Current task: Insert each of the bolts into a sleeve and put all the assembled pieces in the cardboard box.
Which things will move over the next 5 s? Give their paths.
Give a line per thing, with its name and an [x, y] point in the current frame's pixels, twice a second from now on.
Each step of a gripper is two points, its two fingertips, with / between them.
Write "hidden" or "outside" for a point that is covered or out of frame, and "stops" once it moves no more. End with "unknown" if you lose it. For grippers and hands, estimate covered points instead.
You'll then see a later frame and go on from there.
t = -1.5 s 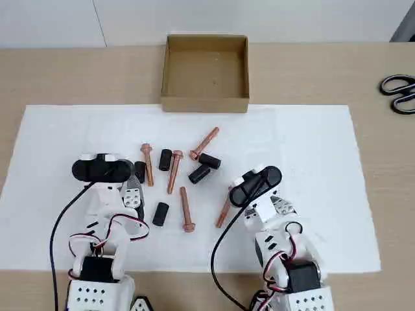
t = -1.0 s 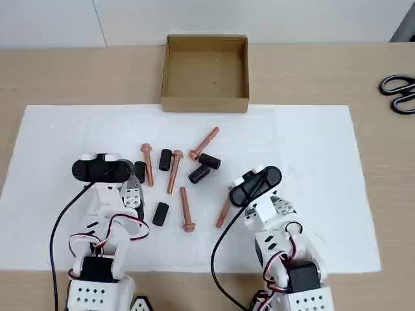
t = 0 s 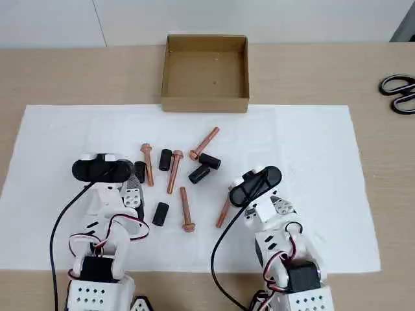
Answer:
left gripper: [121, 161]/[126, 161] [116, 159]/[121, 159] [111, 157]/[116, 157] [106, 155]/[112, 155] [103, 152]/[109, 152] [83, 154]/[89, 153] [55, 159]/[61, 157] [52, 162]/[58, 160] stops
right gripper: [250, 179]/[255, 177] [254, 187]/[260, 184] [259, 194]/[265, 191] [251, 189]/[257, 186] [224, 167]/[231, 161] [205, 156]/[216, 146] [202, 159]/[217, 144] [204, 159]/[217, 144] [203, 160]/[217, 145] [200, 158]/[215, 143] [198, 168]/[211, 151]

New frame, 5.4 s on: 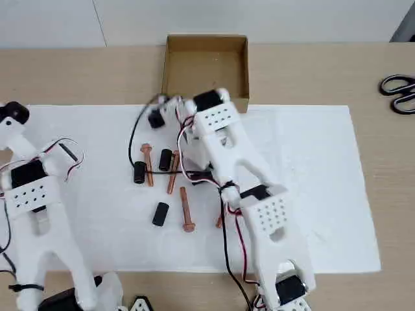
black sleeve: hidden [210, 162] [235, 143] [255, 143] hidden hidden hidden hidden hidden hidden hidden
black sleeve: [202, 177] [206, 216] [206, 216] [206, 216] [206, 216] [206, 216] [206, 216] [206, 216] [206, 216] [202, 211] [199, 207]
copper bolt: [228, 205] [228, 205] [228, 205] [228, 205] [228, 205] [228, 205] [228, 205] [228, 205] [228, 205] [228, 201] [246, 167]
copper bolt: [187, 210] [187, 210] [187, 210] [187, 210] [187, 210] [187, 210] [187, 210] [187, 210] [187, 210] [179, 210] [176, 211]
left gripper: [54, 164]/[60, 161] [54, 164]/[60, 161] [83, 162]/[89, 161] [109, 163]/[115, 162] [147, 165]/[153, 166] [179, 171]/[187, 173] [199, 179]/[214, 186] [216, 179]/[237, 186] [219, 190]/[239, 198] [225, 192]/[237, 197] [244, 156]/[253, 159]
right gripper: [204, 172]/[215, 155] [209, 168]/[215, 156] [232, 149]/[240, 138] [250, 147]/[259, 137] [267, 166]/[280, 162] [317, 172]/[330, 173] [346, 189]/[358, 192] [350, 192]/[362, 196] [350, 192]/[362, 196] [349, 193]/[362, 197] [337, 185]/[350, 188]

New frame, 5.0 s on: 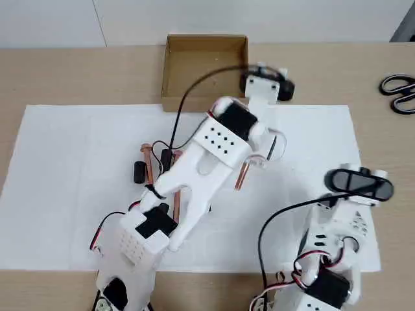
black sleeve: hidden [290, 155] [271, 146] [248, 153] [225, 160] [222, 158] [227, 154] [228, 154] [228, 154] [228, 155] [232, 155]
copper bolt: [246, 167] [252, 73] [224, 36] [208, 58] [193, 80] [194, 101] [209, 116] [219, 128] [223, 138] [226, 145] [232, 151]
left gripper: [244, 156]/[253, 159] [247, 68]/[257, 70] [219, 35]/[230, 38] [203, 59]/[215, 61] [188, 82]/[200, 85] [188, 102]/[202, 105] [202, 115]/[217, 120] [213, 126]/[226, 132] [197, 122]/[209, 127] [167, 107]/[176, 110] [141, 100]/[147, 101]
right gripper: [337, 185]/[350, 188] [283, 155]/[296, 152] [263, 144]/[278, 139] [240, 151]/[254, 145] [217, 159]/[231, 151] [214, 157]/[228, 149] [219, 152]/[234, 143] [219, 151]/[235, 142] [219, 151]/[235, 143] [219, 151]/[235, 143] [223, 150]/[240, 142]

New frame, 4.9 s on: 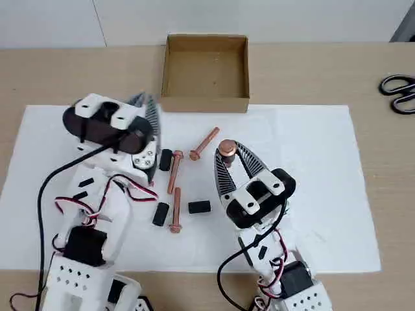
black sleeve: [228, 155] [248, 154] hidden hidden hidden hidden hidden hidden hidden [237, 67] [237, 67]
copper bolt: [228, 152] [248, 149] hidden hidden hidden hidden hidden hidden hidden [234, 63] [234, 63]
left gripper: [143, 95]/[150, 97] [133, 119]/[138, 120] [111, 128]/[116, 128] [98, 127]/[103, 127] [97, 126]/[102, 126] [97, 126]/[102, 126] [97, 126]/[102, 126] [97, 126]/[102, 126] [97, 126]/[102, 126] [99, 128]/[104, 128] outside
right gripper: [219, 151]/[235, 143] [240, 149]/[257, 142] [249, 121]/[265, 114] [239, 79]/[252, 74] [231, 64]/[244, 58] [230, 64]/[244, 57] [229, 65]/[244, 56] [227, 69]/[245, 61] [219, 79]/[238, 71] [204, 106]/[222, 97] [198, 139]/[214, 126]

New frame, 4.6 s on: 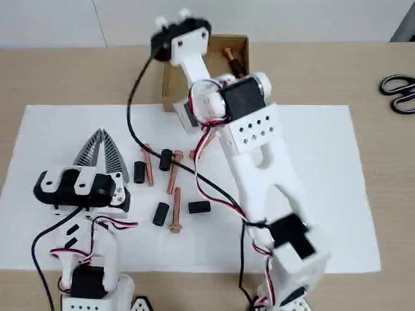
black sleeve: [199, 207] hidden hidden hidden hidden hidden hidden hidden [246, 176] hidden hidden
left gripper: [99, 129]/[104, 129] outside outside outside outside outside outside outside [113, 147]/[119, 147] [120, 156]/[126, 156] [127, 161]/[134, 162]
right gripper: [201, 112]/[219, 102] [197, 146]/[213, 132] [194, 179]/[207, 162] [190, 213]/[201, 192] [191, 213]/[198, 197] [192, 214]/[195, 201] [209, 205]/[215, 192] [227, 195]/[235, 183] [244, 185]/[255, 174] [256, 162]/[269, 154] [264, 153]/[277, 148]

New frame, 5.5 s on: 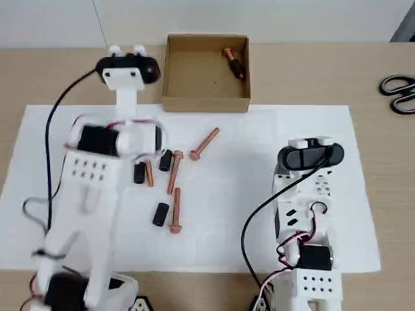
copper bolt: [148, 165] [148, 165] [148, 165] [148, 165] [148, 165] [148, 165] [148, 165] [148, 165] [148, 166] [148, 159] [153, 150]
left gripper: [132, 146]/[143, 147] [126, 146]/[149, 143] [134, 145]/[158, 144] [132, 148]/[156, 146] [127, 152]/[152, 149] [128, 154]/[153, 151] [133, 157]/[158, 154] [138, 157]/[158, 155] [142, 155]/[156, 154] [144, 152]/[155, 152] [148, 139]/[158, 138]

